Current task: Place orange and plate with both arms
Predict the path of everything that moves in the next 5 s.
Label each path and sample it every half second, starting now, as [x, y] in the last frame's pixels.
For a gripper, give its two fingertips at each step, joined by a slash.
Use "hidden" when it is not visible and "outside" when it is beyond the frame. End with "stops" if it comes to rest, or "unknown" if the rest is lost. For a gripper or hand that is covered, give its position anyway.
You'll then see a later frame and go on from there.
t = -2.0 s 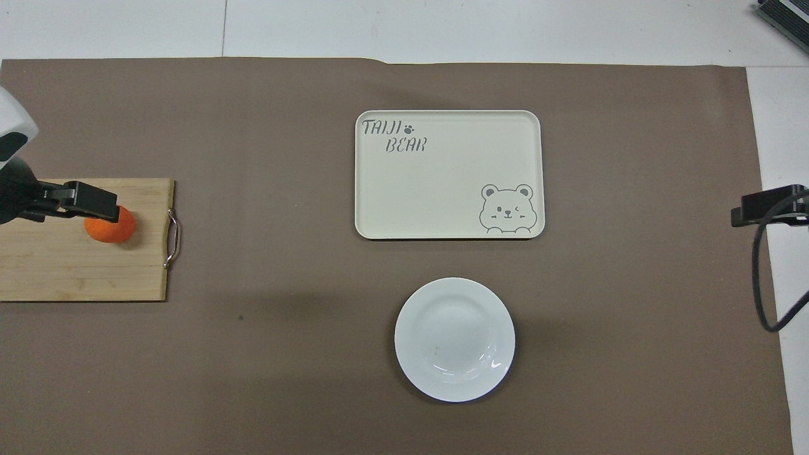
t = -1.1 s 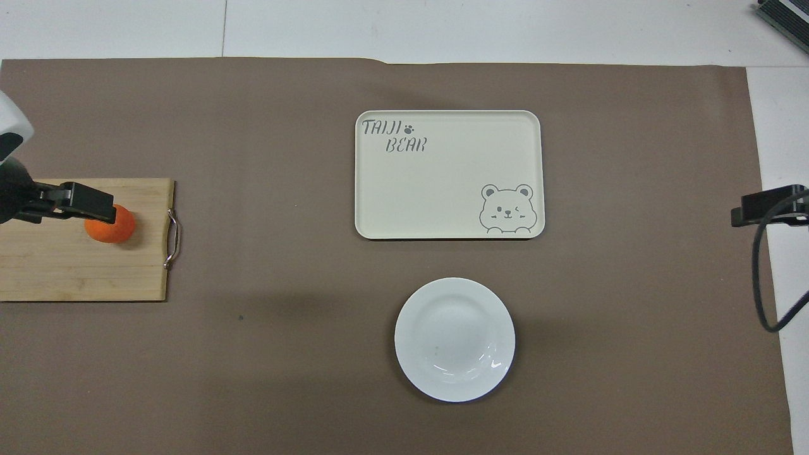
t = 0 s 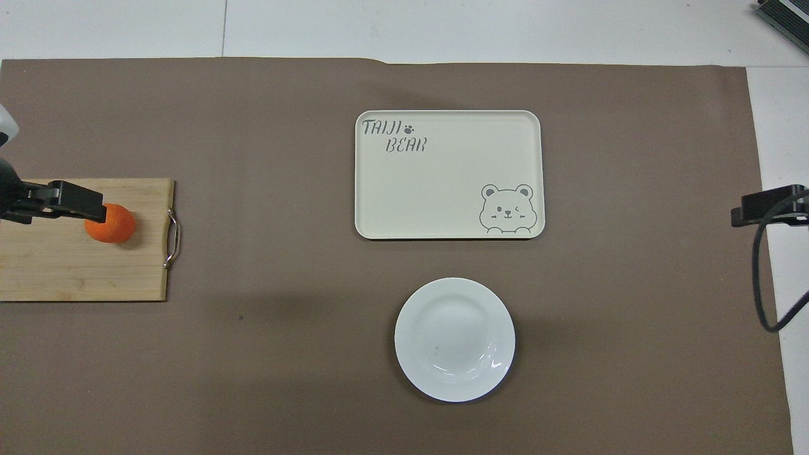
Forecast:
orange: [110, 224] [110, 224] [110, 224] [110, 224] [110, 224] [110, 224] [110, 224] [108, 223] [92, 218] [54, 215] [25, 210]
robot's left gripper: [98, 213]/[27, 215] [96, 212]/[26, 214] [74, 211]/[5, 209] [59, 211]/outside [98, 224]/[46, 217] [123, 227]/[76, 221] [133, 225]/[87, 219] [134, 226]/[99, 221] [121, 220]/[83, 217] [80, 215]/[35, 214] [57, 210]/[6, 209]

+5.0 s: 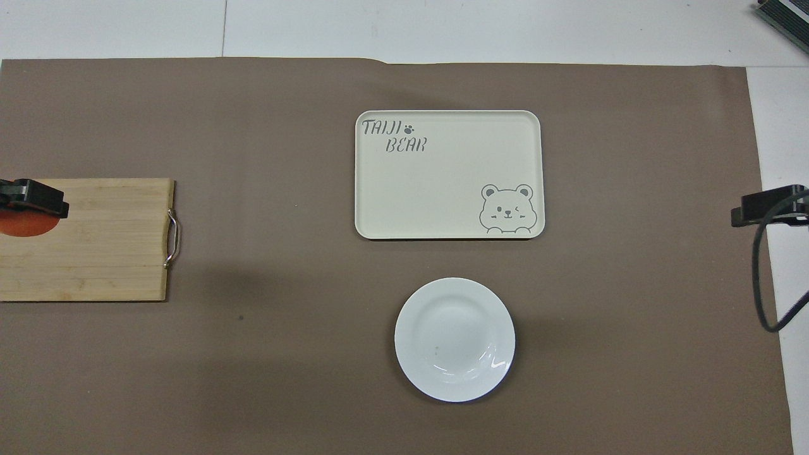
orange: [25, 210] [77, 211] [199, 225] [221, 231] hidden hidden hidden [442, 327] hidden [442, 327] [442, 327]
robot's left gripper: [57, 210]/[6, 209] [137, 208]/[87, 211] [243, 224]/[194, 228] [328, 251]/[283, 257] [406, 287]/[365, 293] [446, 309]/[407, 314] [463, 326]/[426, 329] [470, 328]/[425, 331] [453, 295]/[404, 303] [380, 239]/[329, 245] [252, 202]/[197, 204]

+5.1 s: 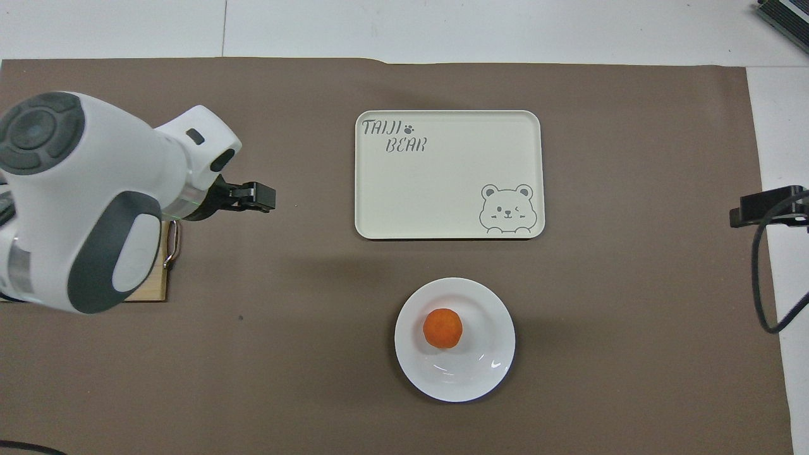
orange: [442, 327] [442, 327] [442, 327] [442, 327] [442, 327] [442, 327] [441, 327] [436, 322] [430, 318] [426, 294] [428, 224]
white round plate: [455, 340] [455, 340] [455, 340] [455, 340] [455, 340] [455, 340] [454, 340] [449, 336] [446, 330] [443, 305] [444, 242]
robot's left gripper: [221, 199]/[164, 199] [145, 207]/[83, 205] [108, 211]/[38, 209] stops
robot's right gripper: [778, 229]/[713, 225] [668, 256]/[624, 256] [584, 286]/[556, 284] [544, 299]/[527, 298] [515, 308]/[500, 308] [502, 321]/[486, 321] [498, 331]/[485, 331] [489, 332]/[488, 332] [487, 318]/[486, 318] [485, 290]/[485, 290] [489, 237]/[488, 237]

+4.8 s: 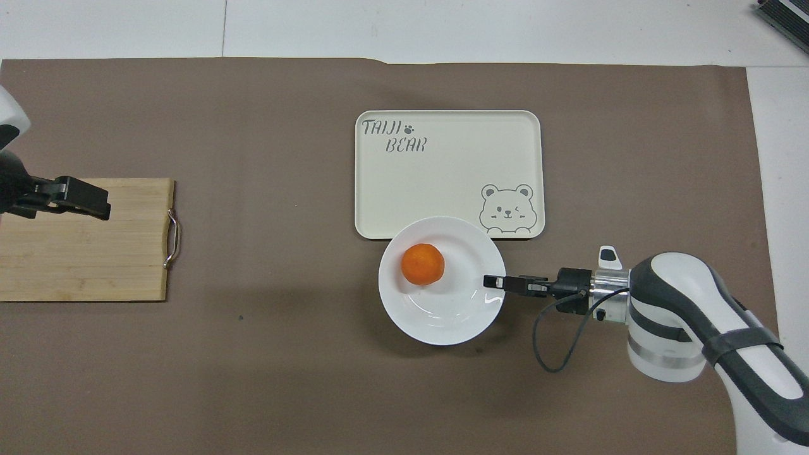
orange: [422, 264] [434, 181] [442, 146] [438, 144] [433, 148] [433, 154] stops
white round plate: [441, 281] [448, 200] [454, 170] [449, 166] [445, 168] [444, 174] stops
robot's right gripper: [487, 264]/[486, 263] [492, 207]/[491, 207] [496, 168]/[496, 167] [488, 173]/[487, 172] [485, 181]/[484, 180] [503, 186]/[490, 178] [539, 174]/[512, 166] [602, 165]/[561, 159] [667, 186]/[618, 172] [759, 208]/[704, 197] outside/[747, 212]

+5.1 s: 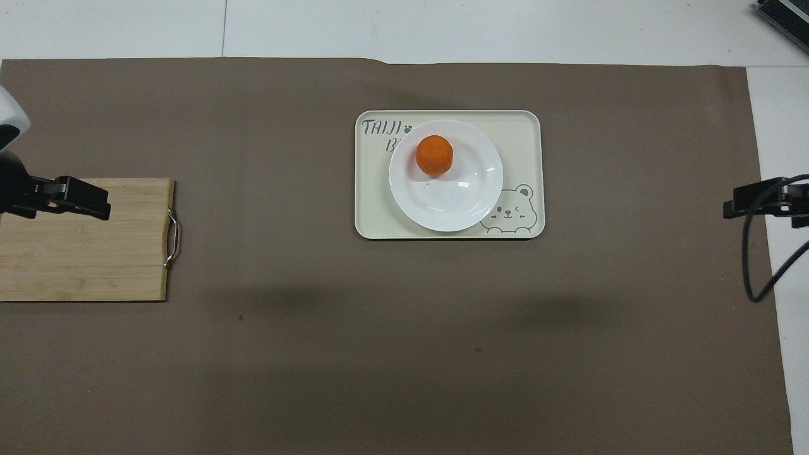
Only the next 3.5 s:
robot's right gripper: outside/[757, 211] outside/[777, 211] outside/[746, 225] stops

